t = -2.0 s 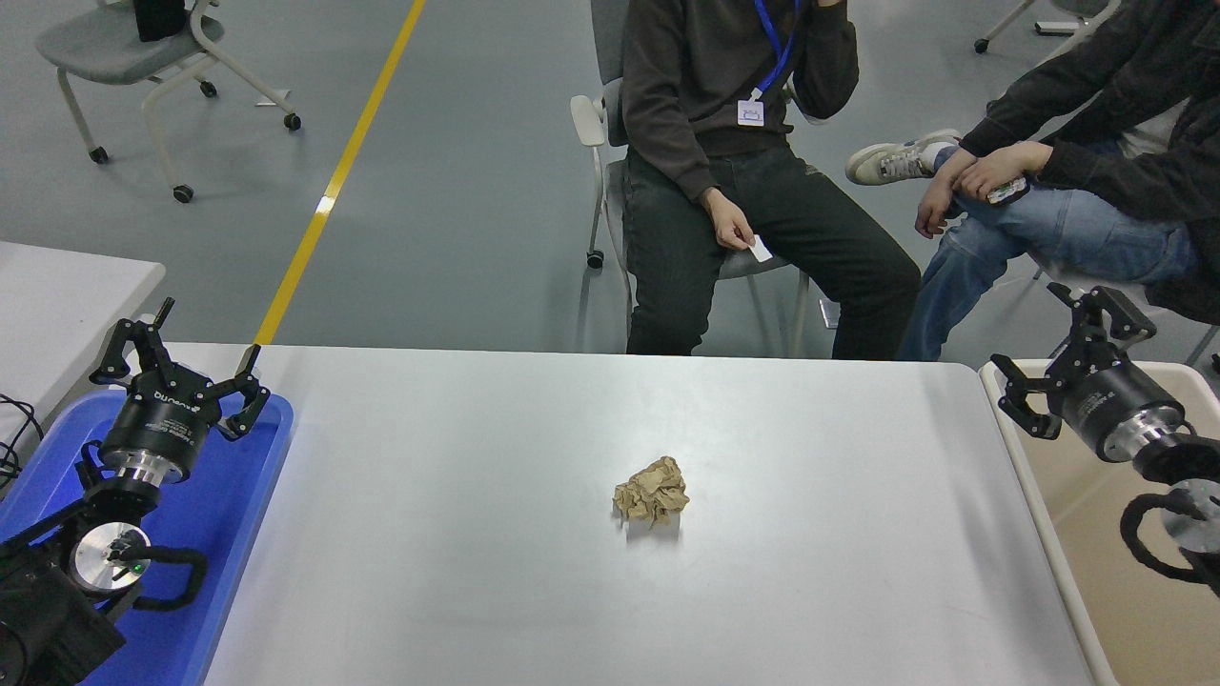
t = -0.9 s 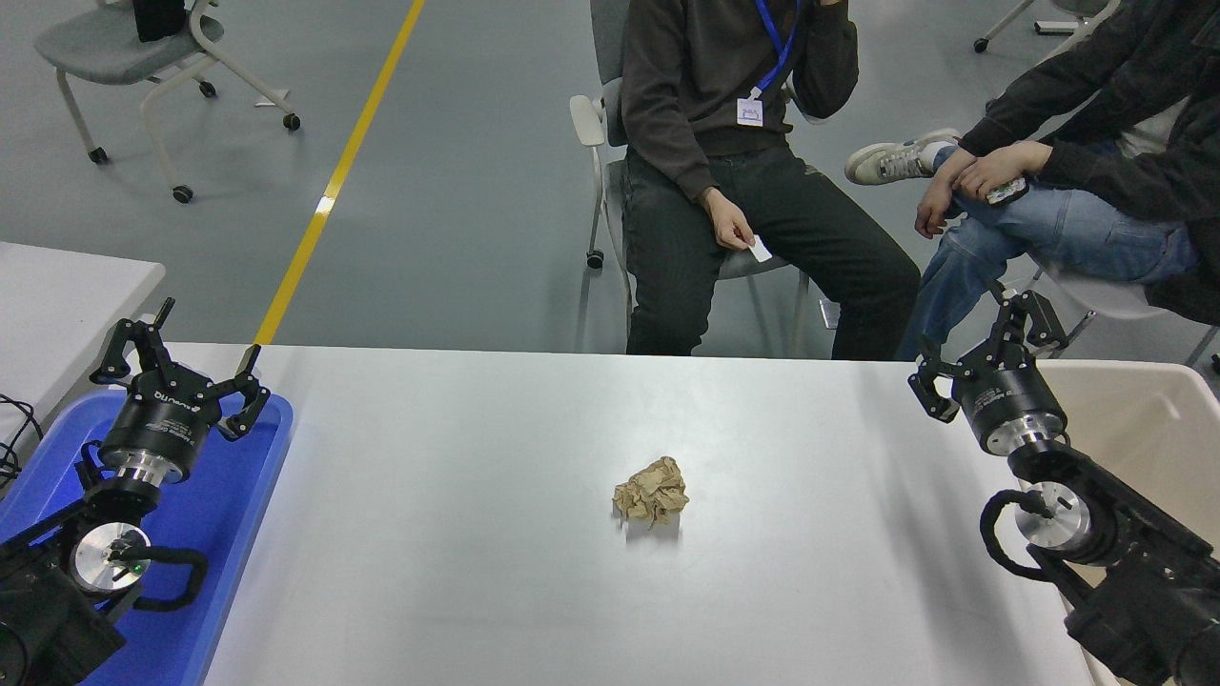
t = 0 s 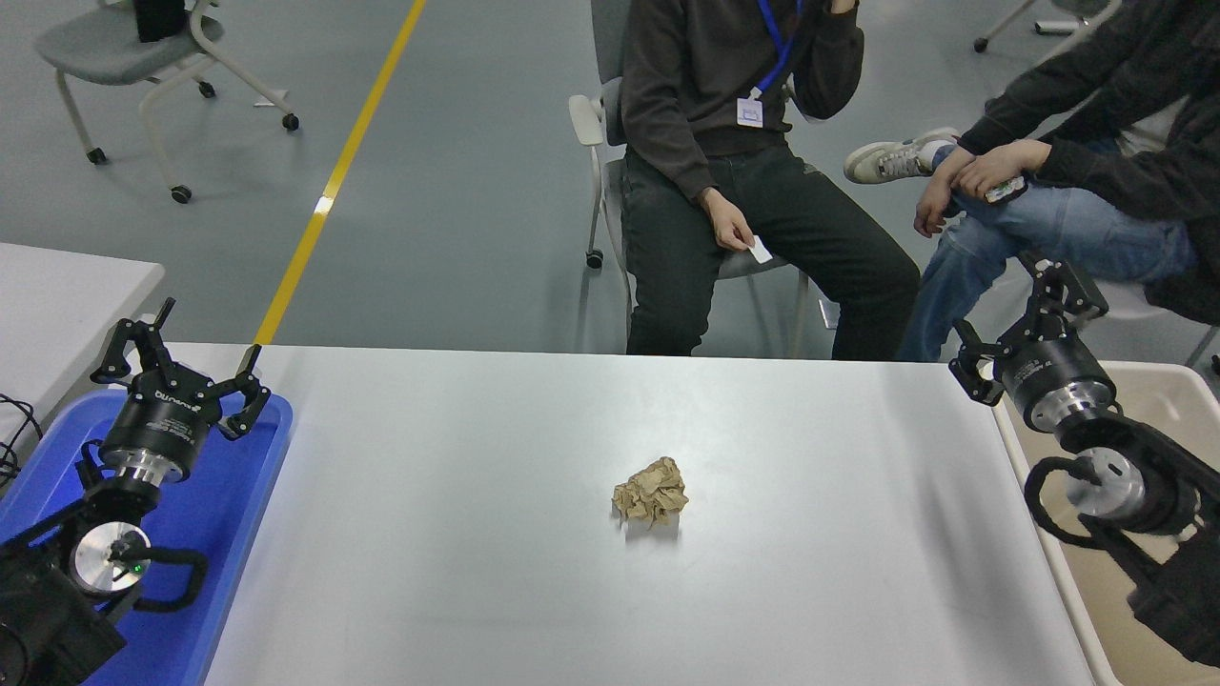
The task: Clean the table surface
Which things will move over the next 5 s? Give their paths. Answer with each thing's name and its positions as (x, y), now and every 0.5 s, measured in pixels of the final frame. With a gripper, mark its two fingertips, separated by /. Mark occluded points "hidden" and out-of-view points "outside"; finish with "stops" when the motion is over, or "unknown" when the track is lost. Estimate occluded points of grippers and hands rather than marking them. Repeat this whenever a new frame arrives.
robot's right gripper: (1019, 251)/(959, 312) (912, 266)/(894, 342) (806, 305)/(834, 370) (713, 357)/(770, 388) (634, 441)/(701, 434) (598, 454)/(663, 425) (610, 467)/(672, 434) (635, 487)/(695, 456) (639, 490)/(700, 462) (614, 485)/(676, 459) (629, 482)/(691, 459)

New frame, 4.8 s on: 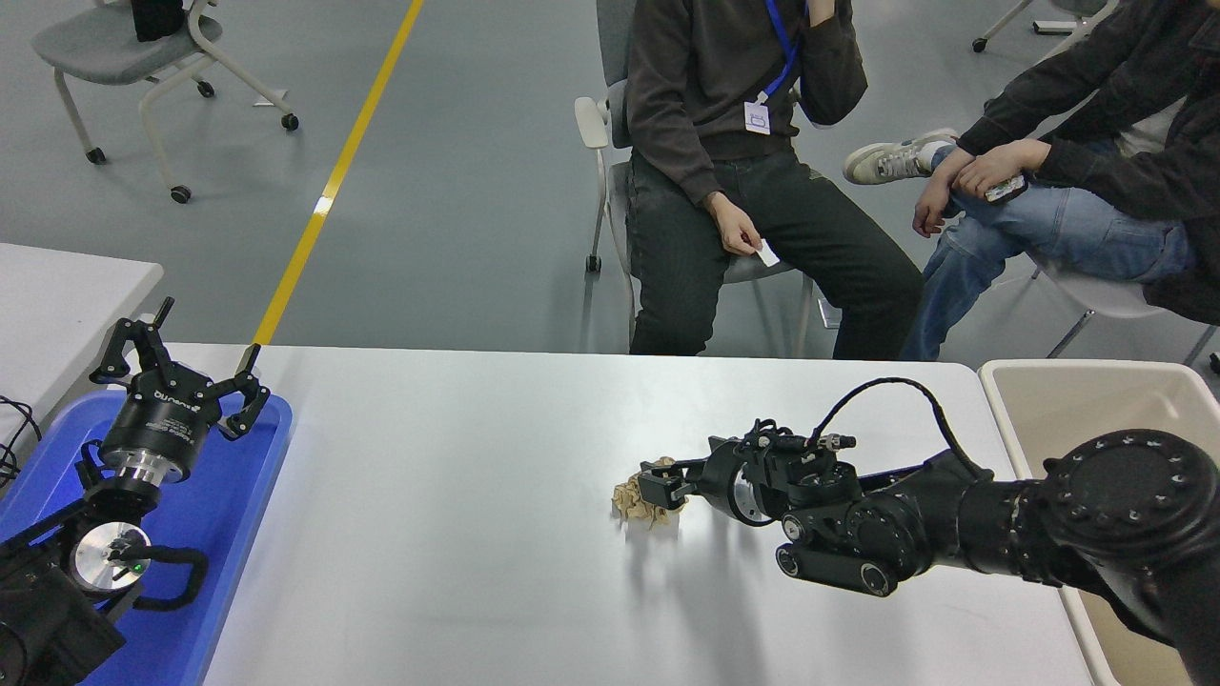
crumpled brown paper ball: (652, 492) (652, 492) (652, 492) (651, 489) (640, 486) (614, 477) (579, 446) (619, 381) (708, 320) (857, 275) (1048, 273)
robot's right gripper: (638, 474)/(700, 449) (621, 497)/(683, 474) (628, 508)/(688, 485) (638, 501)/(667, 490) (655, 505)/(655, 505) (614, 492)/(614, 492) (580, 461)/(580, 461) (628, 388)/(628, 388) (717, 324)/(717, 324) (867, 274)/(867, 274) (1059, 281)/(1059, 281)

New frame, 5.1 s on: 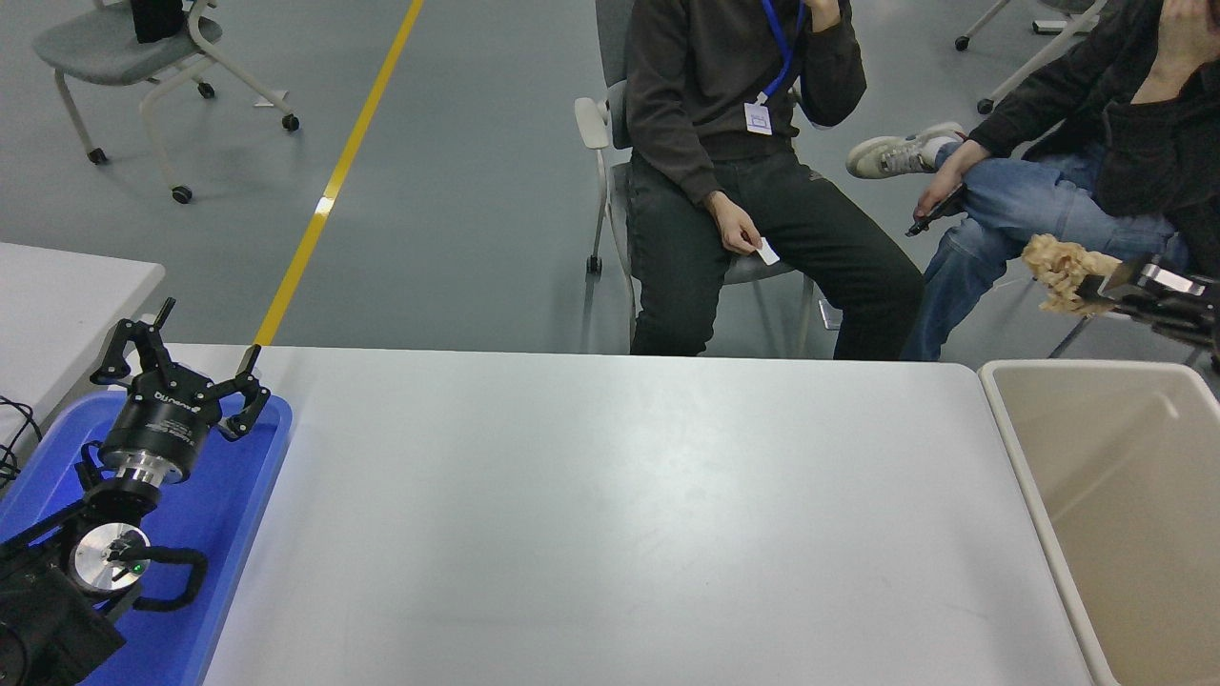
crumpled brown paper ball: (1069, 272) (1171, 285) (1218, 340) (1217, 438) (1216, 486) (1212, 505) (1203, 511) (1178, 521) hidden hidden hidden
robot's right gripper: (1078, 283)/(1078, 283) (1216, 302)/(1216, 302) outside outside outside outside (1209, 513)/(1209, 513) (1183, 479)/outside (1186, 477)/outside outside outside/(1180, 379)

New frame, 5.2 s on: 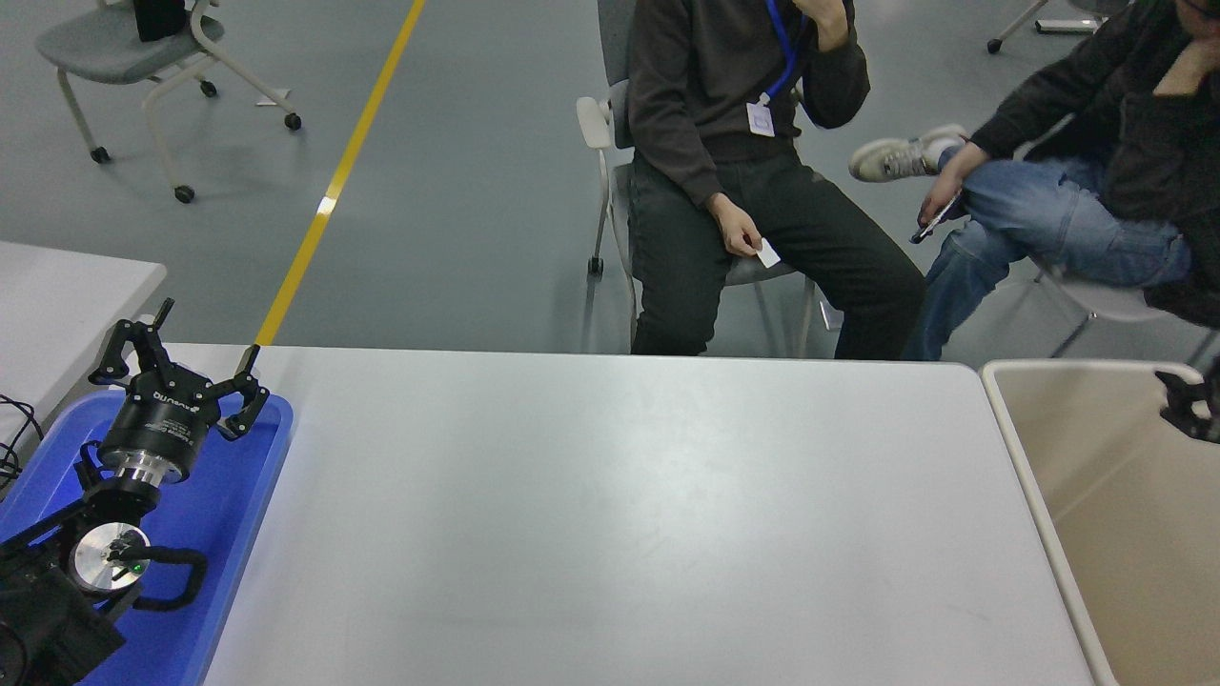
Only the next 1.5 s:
robot's right gripper: (1216, 272)/(1156, 343) (1094, 277)/(1019, 334) (1008, 283)/(933, 333) (964, 292)/(895, 339)

